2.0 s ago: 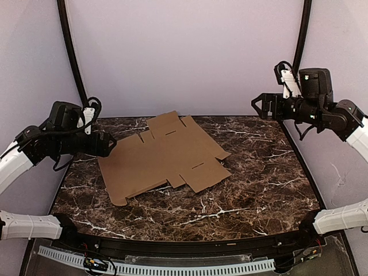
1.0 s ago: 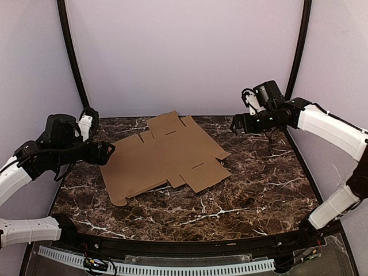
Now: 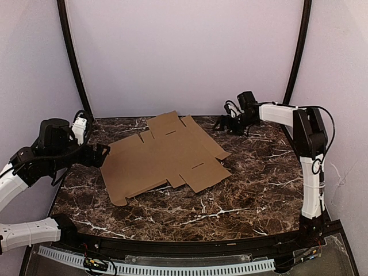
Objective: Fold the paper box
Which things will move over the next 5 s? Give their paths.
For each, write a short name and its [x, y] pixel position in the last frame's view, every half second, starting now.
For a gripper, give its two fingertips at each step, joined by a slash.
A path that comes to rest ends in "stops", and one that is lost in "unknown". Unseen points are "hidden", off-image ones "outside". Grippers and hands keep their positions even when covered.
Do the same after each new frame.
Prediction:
brown cardboard box blank: [163, 158] [163, 158] [162, 158] [161, 158] [162, 157] [166, 154] [182, 150] [190, 157] [195, 177] [196, 173] [192, 169]
robot's left gripper: [88, 141]/[110, 149] [92, 144]/[114, 151] [97, 148]/[117, 151] [100, 152]/[120, 153] [99, 153]/[119, 154] [97, 152]/[117, 153] [100, 149]/[120, 152] [103, 146]/[121, 150] [103, 145]/[121, 147] [115, 136]/[132, 136] [130, 132]/[138, 129]
robot's right gripper: [213, 129]/[227, 133] [207, 131]/[216, 136] [205, 132]/[210, 138] [205, 135]/[207, 141] [205, 139]/[206, 140] [210, 129]/[210, 129] [222, 118]/[222, 118] [218, 115]/[218, 114] [211, 129]/[211, 129] [203, 122]/[203, 121] [196, 126]/[196, 126]

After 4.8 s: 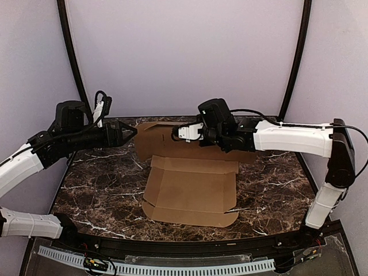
brown cardboard box blank: [193, 170] [191, 169] [190, 169] [186, 170] [177, 172] [169, 173] [166, 173] [173, 177] [178, 173] [173, 164] [169, 161]
robot's left gripper: [123, 134]/[136, 131] [138, 127]/[138, 127] [142, 126]/[142, 125] [146, 130]/[146, 130] [154, 130]/[154, 130] [155, 126]/[155, 126] [153, 124]/[154, 124] [135, 131]/[135, 131] [123, 147]/[124, 147] [121, 151]/[121, 151] [118, 145]/[118, 145]
robot's right gripper: [198, 125]/[198, 125] [194, 127]/[194, 127] [194, 127]/[194, 127] [192, 129]/[192, 128] [189, 130]/[189, 129] [184, 133]/[184, 133] [182, 134]/[182, 134] [188, 137]/[188, 137] [197, 131]/[198, 131] [201, 114]/[202, 113] [205, 118]/[206, 118]

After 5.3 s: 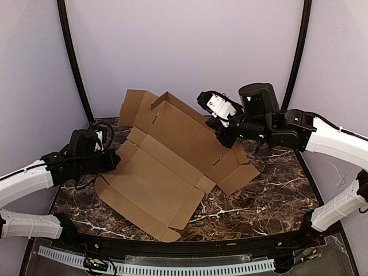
brown cardboard box blank: [172, 163] [173, 174] [175, 185] [178, 187] [181, 189] [183, 191] [184, 190] [184, 189] [183, 189] [180, 188] [179, 188]
robot's left gripper: [119, 158]/[119, 158] [119, 172]/[119, 172] [122, 182]/[122, 182] [126, 186]/[126, 186] [133, 184]/[133, 183] [143, 181]/[144, 180] [148, 177]/[148, 177] [144, 170]/[144, 170] [134, 158]/[134, 158] [134, 159]/[134, 159] [136, 162]/[136, 162]
robot's right gripper: [207, 123]/[207, 123] [201, 134]/[201, 133] [197, 139]/[197, 139] [196, 140]/[196, 140] [198, 142]/[198, 142] [200, 142]/[200, 142] [201, 142]/[201, 142] [204, 140]/[204, 140] [201, 139]/[201, 139] [196, 139]/[196, 139] [193, 140]/[193, 140]

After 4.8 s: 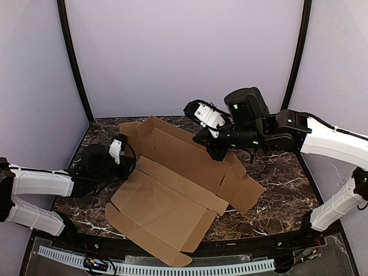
brown cardboard box blank: [179, 188] [179, 189] [178, 189] [178, 189] [180, 189] [180, 189] [181, 190] [184, 188] [184, 192] [184, 203] [187, 208]
robot's left gripper: [134, 159]/[134, 159] [139, 160]/[139, 160] [135, 157]/[135, 157] [138, 158]/[138, 158] [144, 160]/[144, 160] [151, 165]/[151, 165] [158, 170]/[158, 170] [168, 174]/[168, 174] [164, 167]/[164, 167] [138, 163]/[138, 163] [110, 158]/[110, 158]
robot's right gripper: [194, 139]/[194, 139] [192, 141]/[192, 141] [192, 141]/[192, 141] [190, 142]/[190, 142] [192, 142]/[192, 142] [192, 141]/[192, 140] [193, 142]/[193, 142] [195, 144]/[196, 144] [198, 146]/[199, 146] [199, 153]/[200, 153] [194, 160]/[194, 159]

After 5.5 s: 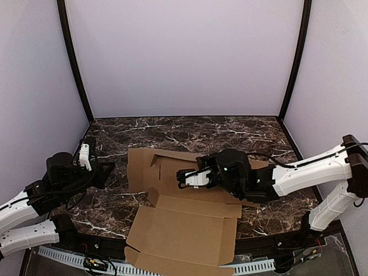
brown cardboard box blank: [190, 208] [189, 188] [190, 188] [191, 189] stops
robot's left gripper: [114, 164]/[114, 164] [113, 163]/[113, 163] [114, 163]/[114, 163] [120, 161]/[120, 161] [131, 155]/[131, 155] [144, 159]/[144, 159] [147, 158]/[147, 158] [148, 149]/[148, 150] [137, 152]/[137, 152] [130, 163]/[130, 163] [138, 196]/[139, 196]
robot's right gripper: [198, 159]/[198, 159] [194, 150]/[194, 150] [196, 158]/[196, 157] [199, 158]/[199, 158] [199, 159]/[199, 159] [200, 159]/[200, 159] [201, 158]/[201, 158] [200, 158]/[200, 158] stops

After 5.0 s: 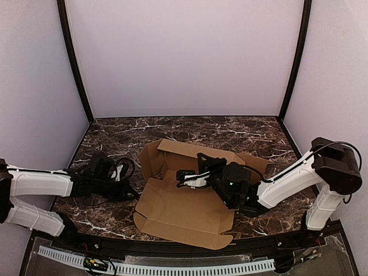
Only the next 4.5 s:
brown cardboard box blank: [192, 190] [194, 189] [197, 189] [200, 191] [203, 193] [194, 188] [186, 188] [184, 192] [184, 197] [185, 203]
robot's left gripper: [138, 195]/[138, 195] [149, 194]/[149, 194] [151, 190]/[151, 190] [152, 189]/[152, 189] [140, 172]/[141, 172] [119, 158]/[122, 158] [120, 144]/[125, 145] [130, 150]/[134, 153] [134, 166]/[137, 167] [138, 176]/[140, 176]
robot's right gripper: [198, 155]/[198, 155] [201, 155]/[201, 155] [206, 157]/[206, 156] [209, 156]/[209, 156] [213, 158]/[213, 157] [218, 147]/[218, 147] [218, 142]/[218, 142] [213, 148]/[213, 148] [209, 148]/[209, 147] [200, 159]/[200, 159]

